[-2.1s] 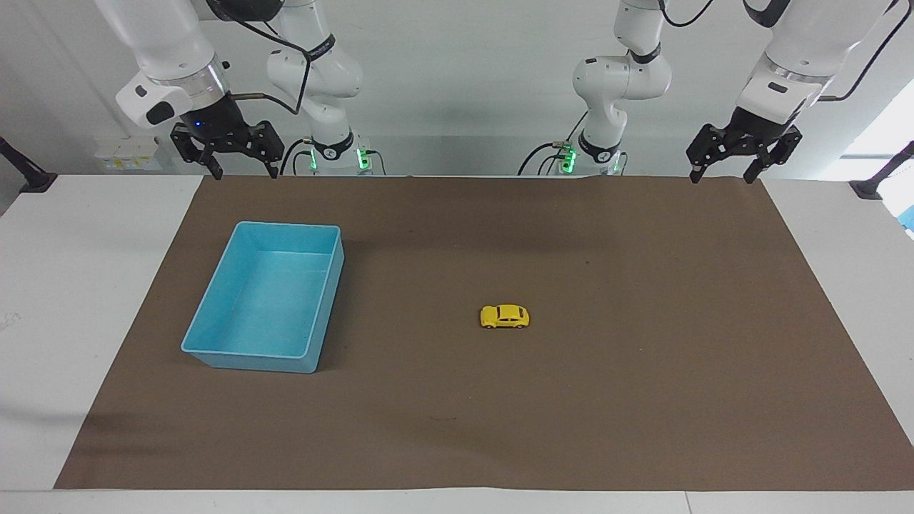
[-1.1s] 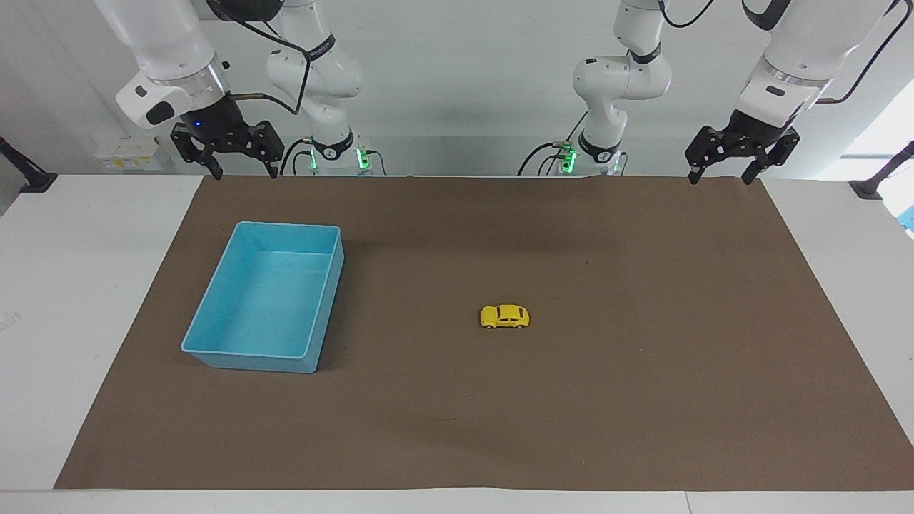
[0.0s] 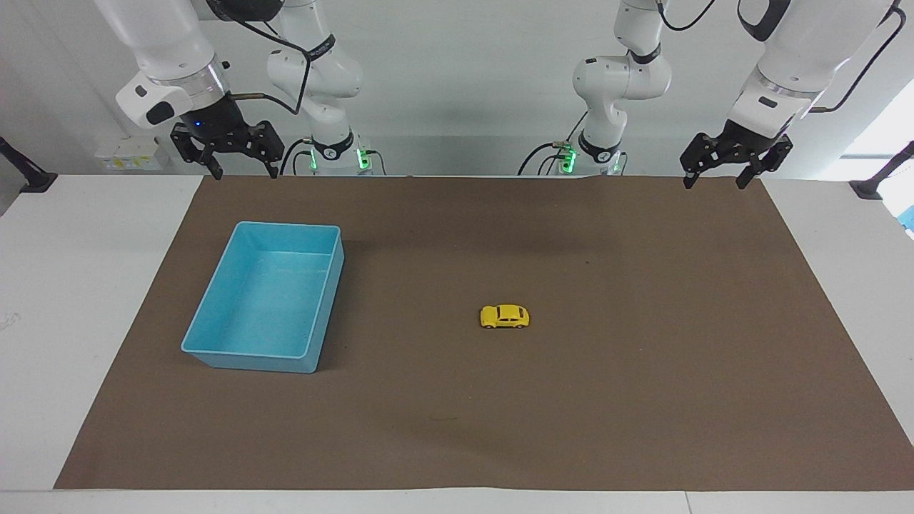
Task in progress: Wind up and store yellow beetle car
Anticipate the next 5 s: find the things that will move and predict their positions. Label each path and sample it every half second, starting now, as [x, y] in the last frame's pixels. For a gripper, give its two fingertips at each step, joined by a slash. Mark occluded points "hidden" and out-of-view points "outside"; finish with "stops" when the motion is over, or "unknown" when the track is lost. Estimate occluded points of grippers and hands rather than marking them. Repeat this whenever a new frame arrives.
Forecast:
robot's left gripper: [691, 185]/[741, 184] [688, 187]/[737, 186] [677, 201]/[722, 198] [672, 210]/[714, 201] [672, 217]/[707, 201] [669, 247]/[681, 217] [630, 277]/[627, 243] [564, 302]/[557, 269] [534, 309]/[527, 275] [508, 332]/[502, 298] [510, 331]/[504, 297]

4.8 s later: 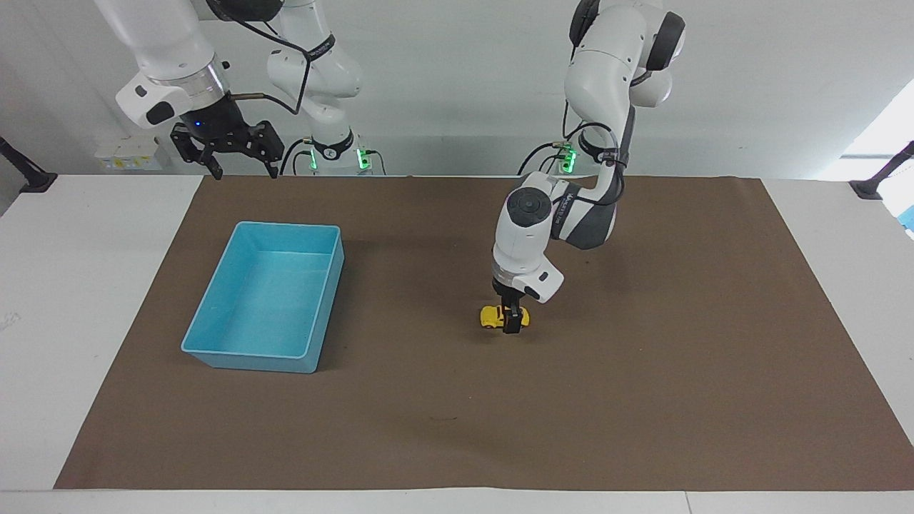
yellow toy beetle car: [504, 316] [504, 316] [506, 316] [528, 319] [549, 320] [546, 321] [472, 320] [365, 321] [354, 320] stops
robot's left gripper: [509, 331]/[503, 297] [507, 324]/[504, 307] [508, 324]/[506, 308] [533, 327]/[530, 311] [558, 329]/[555, 313] [570, 339]/[565, 312] [579, 346]/[571, 310] [584, 343]/[575, 306] [594, 339]/[587, 303] [617, 324]/[615, 288] [627, 302]/[642, 271]

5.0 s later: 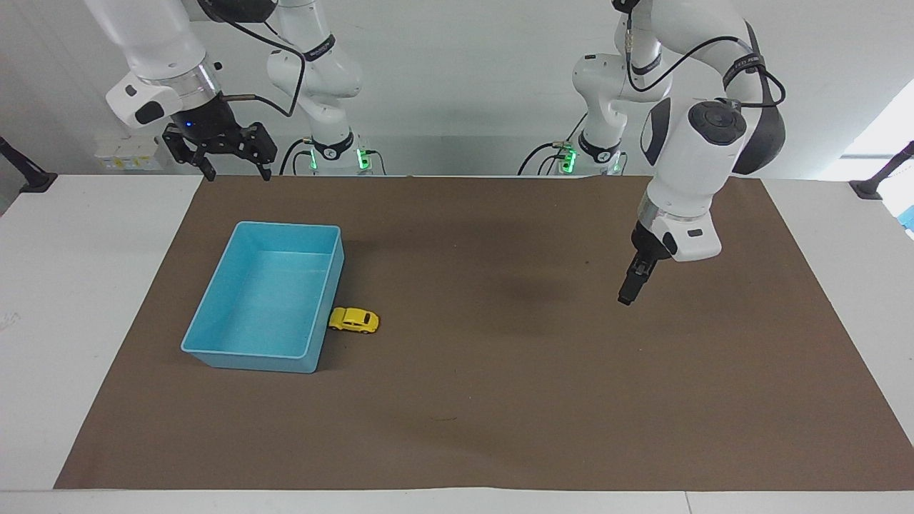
robot's left gripper: [627, 302]/[643, 270] [647, 276]/[679, 256] [657, 263]/[700, 255] [678, 252]/[725, 252] [687, 233]/[736, 234] [696, 199]/[746, 200] [698, 190]/[748, 191] stops
robot's right gripper: [214, 176]/[265, 176] [219, 192]/[270, 191] [244, 198]/[291, 206] [268, 213]/[306, 232] [310, 227]/[339, 253] [331, 248]/[348, 280] [344, 269]/[349, 303] [353, 289]/[351, 324] [358, 300]/[355, 334] [357, 307]/[353, 340] [355, 317]/[353, 335]

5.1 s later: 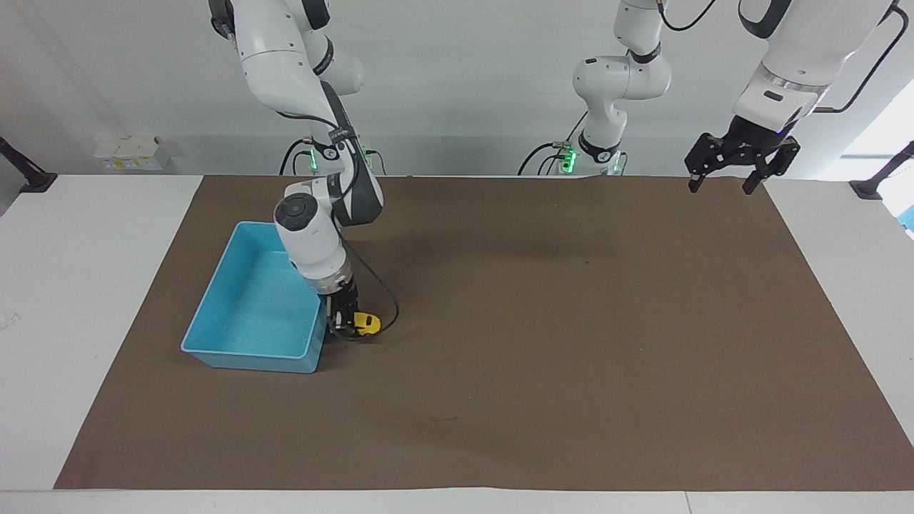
yellow toy beetle car: [356, 323] [356, 321] [356, 309] [355, 295] [346, 286] [323, 281] [290, 277] [270, 273] [270, 275] [277, 283] [280, 285]
robot's right gripper: [355, 318]/[353, 334] [354, 316]/[352, 333] [354, 304]/[352, 322] [353, 288]/[352, 306] [346, 280]/[349, 297] [319, 274]/[328, 289] [285, 268]/[301, 278] [265, 264]/[284, 267] [264, 269]/[284, 270] [271, 278]/[290, 279] [272, 280]/[291, 281]

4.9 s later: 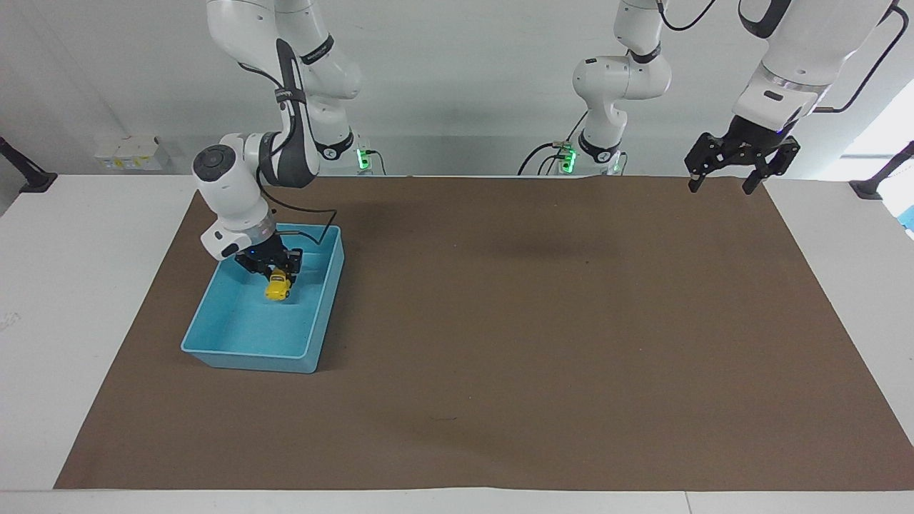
robot's right gripper: [272, 280]/[291, 280] [273, 286]/[292, 286] [262, 285]/[299, 284] [250, 276]/[289, 276] [241, 265]/[283, 266] [225, 245]/[269, 247] [216, 228]/[262, 230] [217, 217]/[264, 220] [215, 217]/[262, 219] [213, 209]/[261, 211] [205, 185]/[255, 187]

